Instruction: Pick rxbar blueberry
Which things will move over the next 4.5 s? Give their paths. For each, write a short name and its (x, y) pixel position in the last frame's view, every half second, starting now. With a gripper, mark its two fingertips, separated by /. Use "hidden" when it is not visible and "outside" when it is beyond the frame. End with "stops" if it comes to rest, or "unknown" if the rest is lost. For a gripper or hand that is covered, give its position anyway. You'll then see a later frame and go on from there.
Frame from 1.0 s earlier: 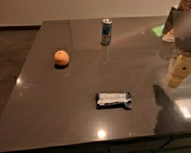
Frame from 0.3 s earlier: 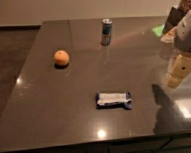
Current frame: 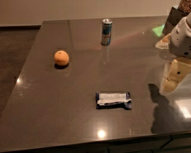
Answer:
blue and white snack bar: (113, 101) (113, 101) (113, 101) (113, 101) (113, 101) (113, 101) (113, 101) (113, 101) (114, 99) (115, 89)
robot gripper: (164, 94)/(156, 46) (155, 103)/(144, 56) (148, 111)/(135, 65) (143, 115)/(130, 70) (137, 117)/(125, 75) (130, 118)/(119, 79) (124, 115)/(115, 86) (121, 108)/(115, 90) (120, 104)/(115, 90) (122, 94)/(117, 80)

